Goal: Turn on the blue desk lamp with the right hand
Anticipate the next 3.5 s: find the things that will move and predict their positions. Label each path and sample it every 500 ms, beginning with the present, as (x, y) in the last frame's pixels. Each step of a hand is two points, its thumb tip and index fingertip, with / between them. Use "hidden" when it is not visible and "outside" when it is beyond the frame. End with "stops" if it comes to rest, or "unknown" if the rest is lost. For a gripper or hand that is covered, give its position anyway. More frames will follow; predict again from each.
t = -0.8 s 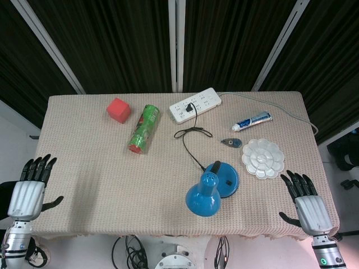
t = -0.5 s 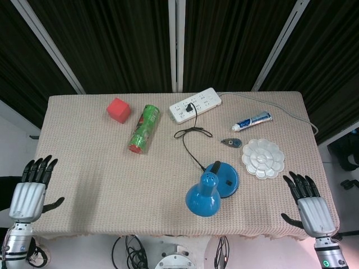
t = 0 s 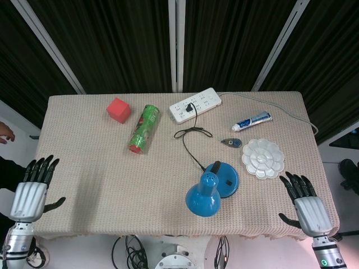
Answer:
right robot hand: (279, 214)/(280, 177) (268, 215)/(263, 179) (255, 208)/(246, 180) (242, 202)/(229, 182) (240, 204)/(228, 183) (242, 205)/(228, 183) (242, 205)/(228, 182) (265, 189)/(261, 163)
human hand: (6, 142)/(12, 140) (8, 159)/(17, 156) outside outside outside outside outside outside

